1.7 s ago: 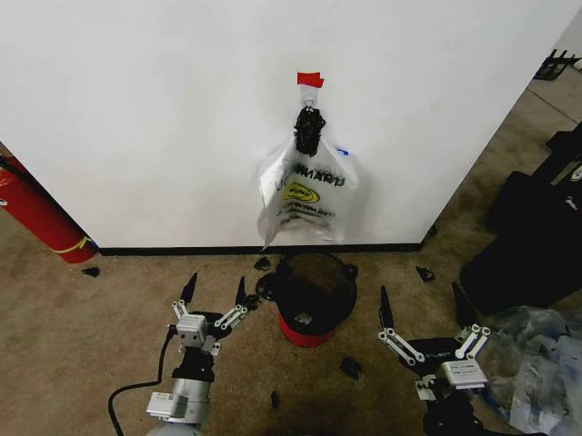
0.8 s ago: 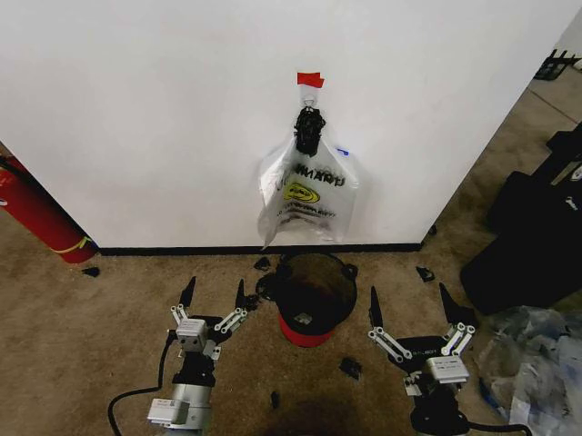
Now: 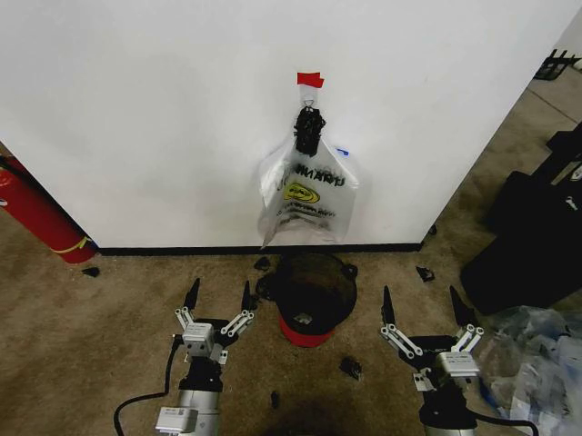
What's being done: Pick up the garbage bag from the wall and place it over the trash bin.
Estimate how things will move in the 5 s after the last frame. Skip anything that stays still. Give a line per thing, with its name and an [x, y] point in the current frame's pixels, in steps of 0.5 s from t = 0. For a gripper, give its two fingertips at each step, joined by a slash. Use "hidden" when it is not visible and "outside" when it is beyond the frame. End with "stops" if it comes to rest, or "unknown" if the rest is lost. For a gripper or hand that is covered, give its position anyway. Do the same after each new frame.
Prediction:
robot's left gripper: [200, 280]/[246, 282] [198, 281]/[243, 283] [201, 284]/[246, 287] [170, 284]/[218, 282] [155, 286]/[203, 281] [146, 290]/[195, 283] [144, 291]/[193, 283] [140, 291]/[190, 283] [137, 293]/[187, 284] [137, 293]/[187, 283] [143, 293]/[192, 284]
robot's right gripper: [446, 289]/[390, 292] [443, 283]/[392, 284] [419, 250]/[382, 255] [373, 206]/[344, 212] [335, 180]/[312, 182] [318, 160]/[298, 161] [314, 152]/[296, 151] [309, 146]/[296, 146] [305, 146]/[303, 146] [311, 147]/[311, 147] [316, 178]/[315, 178]

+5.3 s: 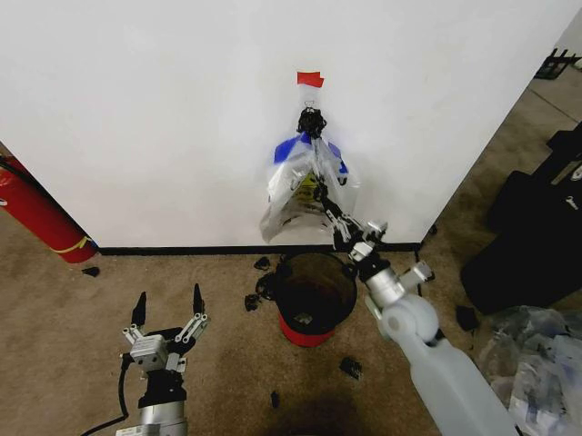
clear plastic bag with blue handles: [311, 184] [315, 191] [319, 199] [346, 232] [344, 220] [310, 205] [310, 205] [310, 205] [310, 205] [314, 206] [330, 209]
robot's left gripper: [145, 294]/[195, 285] [150, 292]/[198, 284] [153, 291]/[201, 285] [153, 290]/[200, 283] [154, 290]/[202, 284] [155, 291]/[202, 285] [154, 293]/[202, 287] [143, 292]/[192, 284] [138, 292]/[187, 283] [140, 290]/[190, 282] [161, 271]/[210, 266]
robot's right gripper: [324, 200]/[324, 200] [341, 237]/[341, 237] [363, 262]/[363, 263] [386, 309]/[386, 309] [398, 347]/[397, 347] [402, 308]/[400, 310] [393, 237]/[372, 245] [358, 220]/[331, 233] [345, 208]/[328, 215] [338, 215]/[337, 215] [363, 203]/[363, 203]

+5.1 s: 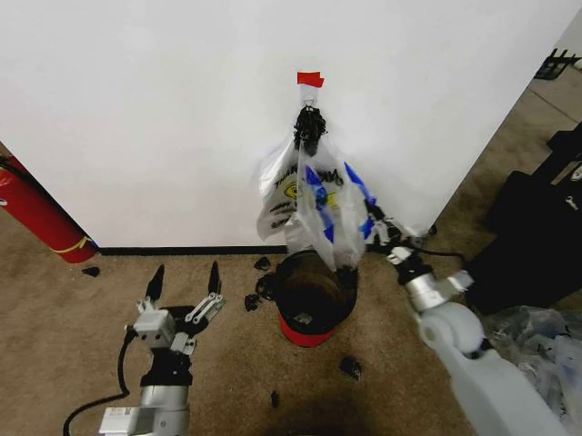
clear plastic bag with blue handles: [332, 209] [354, 210] [344, 208] [334, 207] [336, 207] [336, 206] [339, 204] [338, 203] [333, 201] [332, 205] [330, 217]
robot's left gripper: [164, 266]/[214, 263] [246, 225]/[291, 236] [305, 214]/[345, 228] [328, 210]/[361, 232] [337, 202]/[360, 220] [328, 208]/[345, 223] [325, 206]/[340, 219] [326, 204]/[328, 205] [309, 180]/[309, 180] [280, 189]/[281, 189] [274, 224]/[274, 224]
robot's right gripper: [368, 202]/[368, 202] [403, 203]/[403, 203] [388, 205]/[388, 205] [373, 203]/[373, 203] [378, 200]/[378, 200] [376, 198]/[376, 198] [380, 194]/[380, 194] [381, 192]/[381, 192] [392, 192]/[392, 192] [397, 202]/[397, 202] [404, 234]/[404, 234]

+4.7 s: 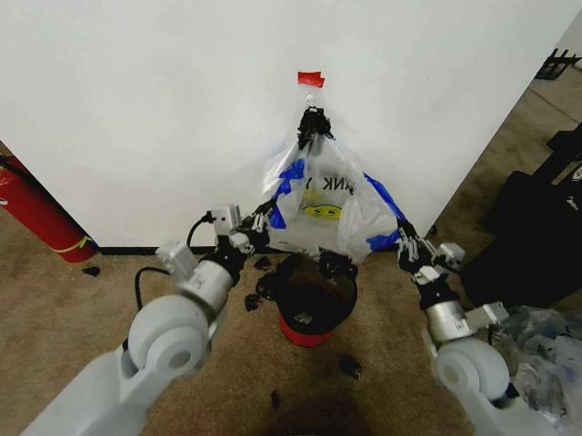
clear plastic bag with blue handles: [332, 210] [329, 224] [327, 245] [329, 262] [331, 262] [323, 269] [318, 280] [318, 296] [319, 306] [316, 305] [313, 300]
robot's left gripper: [272, 202]/[272, 202] [274, 239]/[274, 239] [272, 256]/[272, 256] [273, 259]/[273, 259] [272, 262]/[272, 262] [259, 278]/[259, 278] [256, 291]/[256, 291] [262, 320]/[262, 320] [260, 326]/[260, 326] [257, 318]/[257, 318] [261, 302]/[261, 302]
robot's right gripper: [401, 221]/[401, 221] [400, 242]/[400, 242] [398, 256]/[398, 256] [397, 249]/[396, 249] [395, 248]/[394, 248] [380, 269]/[380, 269] [381, 290]/[381, 290] [377, 308]/[377, 308] [389, 315]/[389, 315] [374, 305]/[373, 305] [366, 289]/[366, 289]

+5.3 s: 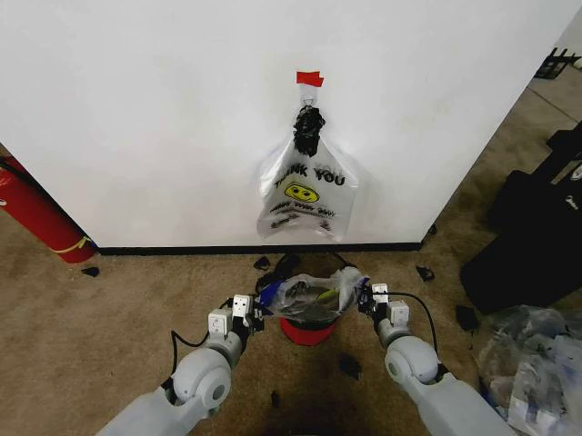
red trash bin with black rim: [314, 297] [314, 298] [314, 299] [314, 299] [314, 299] [314, 299] [314, 299] [315, 299] [312, 295] [296, 288] [290, 289]
robot's left gripper: [262, 303]/[262, 303] [246, 322]/[262, 325] [239, 321]/[277, 330] [249, 262]/[286, 271] [274, 239]/[304, 256] [287, 247]/[310, 261] [298, 250]/[316, 261] [304, 256]/[310, 260] [301, 257]/[302, 257] [260, 254]/[261, 254] [256, 272]/[257, 272]
robot's right gripper: [362, 285]/[362, 285] [384, 296]/[371, 298] [421, 298]/[388, 305] [489, 312]/[438, 308] [466, 313]/[421, 305] [479, 310]/[430, 303] [487, 312]/[438, 305] [494, 314]/[444, 306] [489, 314]/[440, 307] [482, 311]/[436, 304] [475, 315]/[430, 308]

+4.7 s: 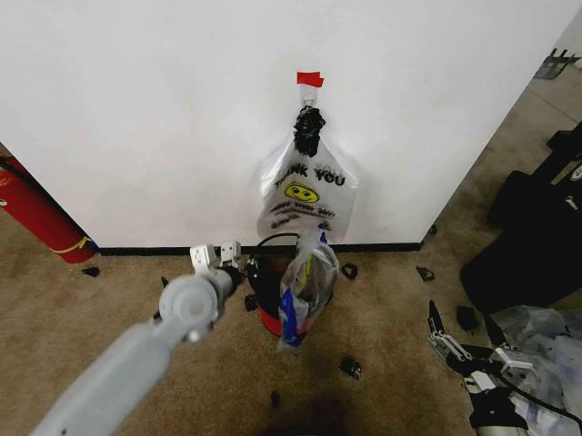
clear plastic bag with blue handles: [308, 284] [316, 292] [321, 302] [315, 303] stops
red trash bin with black rim: [287, 284] [291, 292] [300, 301] [296, 300] stops
robot's left gripper: [257, 260]/[258, 260] [258, 277]/[259, 276] [264, 284]/[267, 283] [242, 276]/[262, 270] [244, 236]/[281, 245] [301, 280]/[333, 307] [296, 263]/[320, 285] [303, 265]/[311, 272] [300, 266]/[300, 266] [315, 264]/[315, 264] [309, 261]/[309, 261]
robot's right gripper: [480, 312]/[434, 305] [474, 316]/[429, 309] [477, 317]/[432, 308] [474, 318]/[430, 309] [469, 318]/[426, 309] [469, 324]/[426, 315] [468, 322]/[426, 313] [459, 318]/[419, 308] [409, 303]/[374, 298] [386, 290]/[353, 285] [355, 294]/[324, 288]

